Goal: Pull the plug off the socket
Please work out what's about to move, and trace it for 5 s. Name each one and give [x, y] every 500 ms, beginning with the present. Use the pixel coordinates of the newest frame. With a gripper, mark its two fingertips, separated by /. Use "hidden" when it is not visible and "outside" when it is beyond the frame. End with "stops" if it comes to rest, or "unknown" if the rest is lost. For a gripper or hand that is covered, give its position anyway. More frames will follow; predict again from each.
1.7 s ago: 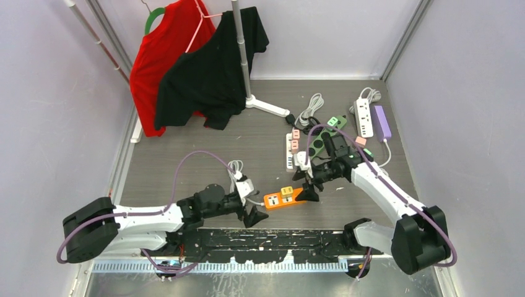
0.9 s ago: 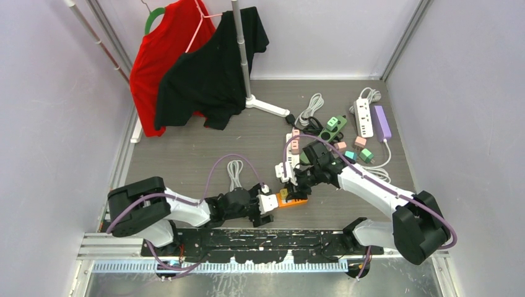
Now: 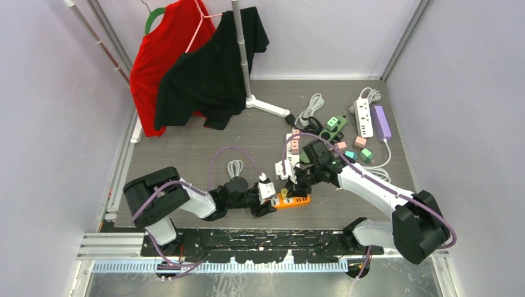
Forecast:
yellow plug: [286, 194] [288, 192] [289, 190] [289, 189] [290, 193] [289, 191] [299, 182] [322, 161] [345, 140] [354, 145] [355, 148]
robot's left gripper: [274, 197]/[276, 208] [275, 198]/[278, 209] [276, 197]/[279, 208] [277, 196]/[280, 206] [278, 198]/[281, 209] [278, 197]/[281, 208] [277, 196]/[281, 206] [273, 195]/[277, 205] [268, 196]/[272, 206] [266, 197]/[271, 207] [263, 198]/[268, 208]
robot's right gripper: [286, 196]/[285, 189] [287, 198]/[286, 191] [290, 195]/[289, 188] [289, 190]/[289, 183] [289, 196]/[287, 189] [291, 195]/[290, 188] [288, 193]/[287, 186] [303, 162]/[305, 156] [344, 134]/[350, 136] [356, 140]/[362, 144] [354, 136]/[367, 146]

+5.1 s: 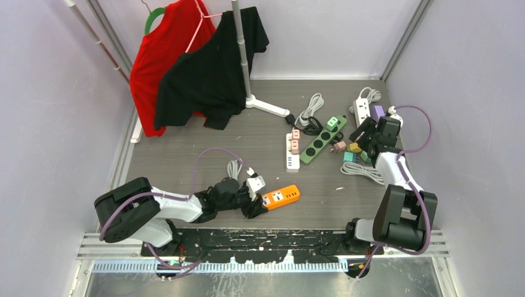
orange power strip: [279, 198] [268, 187] [243, 168] [228, 164] [209, 159] [191, 159] [181, 161] [173, 161] [165, 164] [160, 168] [159, 168]
robot's left gripper: [262, 198]/[267, 208] [251, 190]/[258, 199] [228, 177]/[238, 182] [216, 175]/[226, 177] [200, 170]/[211, 170] [186, 172]/[195, 168] [179, 174]/[187, 168] [171, 172]/[178, 164] [167, 181]/[177, 166] [166, 185]/[178, 166] [177, 175]/[194, 160]
robot's right gripper: [352, 135]/[366, 145] [331, 134]/[344, 136] [327, 136]/[340, 137] stops

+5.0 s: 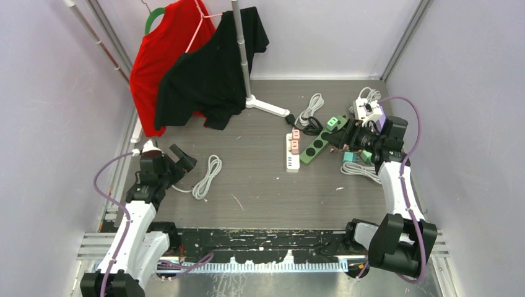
robot's left gripper: [178, 174]/[195, 160] [179, 154]/[201, 153] [178, 152]/[200, 153] [178, 144]/[199, 145] [179, 145]/[200, 146] [179, 145]/[200, 146] [179, 145]/[200, 146] [179, 145]/[200, 146] [177, 144]/[198, 146] [169, 131]/[193, 132] [193, 146]/[207, 140]
robot's right gripper: [326, 137]/[338, 137] [326, 136]/[338, 137] [326, 137]/[338, 137] [326, 137]/[338, 137] [325, 137]/[338, 137] [325, 137]/[338, 137] [325, 137]/[338, 137] [325, 137]/[338, 137] [325, 138]/[338, 138] [315, 147]/[328, 140] [294, 154]/[310, 146]

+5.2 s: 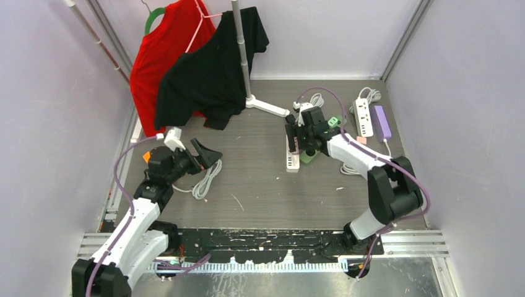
white power strip: [293, 153] [293, 153] [287, 161] [285, 182] [286, 194] stops
pink plug: [294, 146] hidden [289, 155] hidden hidden [286, 188] stops
green power strip: [323, 139] [323, 139] [322, 140] [306, 151] [298, 156] stops
robot's left gripper: [206, 159]/[220, 153] [207, 171]/[222, 164] [213, 168]/[225, 167] [222, 169]/[233, 172] [235, 177]/[246, 185] [248, 184]/[258, 205] [254, 181]/[262, 204] [261, 179]/[265, 200] [266, 181]/[267, 202] [273, 178]/[274, 196] [275, 183]/[275, 195]
robot's right gripper: [290, 146]/[308, 141] [286, 149]/[300, 147] [280, 160]/[290, 154] [278, 194]/[279, 182] [290, 198]/[291, 180] [299, 205]/[295, 182] [300, 204]/[295, 181] [300, 202]/[296, 179] [300, 203]/[296, 180] [298, 204]/[294, 181] [290, 193]/[290, 178]

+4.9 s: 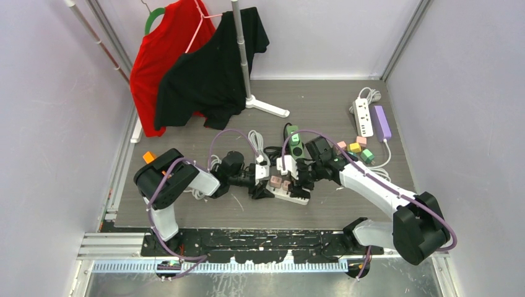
robot's left gripper: [275, 183]/[275, 195] [274, 183]/[275, 195] [274, 183]/[274, 195] [273, 183]/[274, 196] [273, 183]/[274, 195] [273, 184]/[274, 196] [273, 184]/[274, 196] [273, 185]/[274, 197] [274, 186]/[275, 198] [273, 184]/[274, 196] [266, 176]/[270, 195]

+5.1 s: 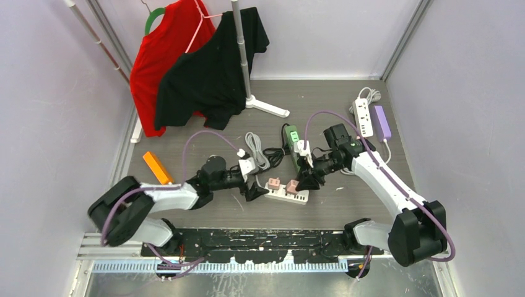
pink plug: [293, 187] [288, 180] [283, 169] [281, 167] [281, 167] [282, 167] [280, 167] [275, 171] [230, 159] [196, 164] [189, 170]
robot's left gripper: [263, 171]/[269, 191] [243, 168]/[256, 185] [241, 172]/[255, 184] [243, 174]/[257, 185] [250, 172]/[263, 183] [264, 165]/[278, 175] [279, 166]/[283, 169] [272, 171]/[278, 175] [231, 160]/[238, 161] [189, 172]/[195, 167] [184, 172]/[190, 166]
robot's right gripper: [296, 189]/[295, 182] [290, 181]/[291, 176] [285, 169]/[287, 167] [283, 165]/[285, 165] [283, 165]/[285, 166] [283, 164]/[285, 166] [283, 164]/[285, 165] [281, 162]/[287, 166] [283, 162]/[289, 164] stops

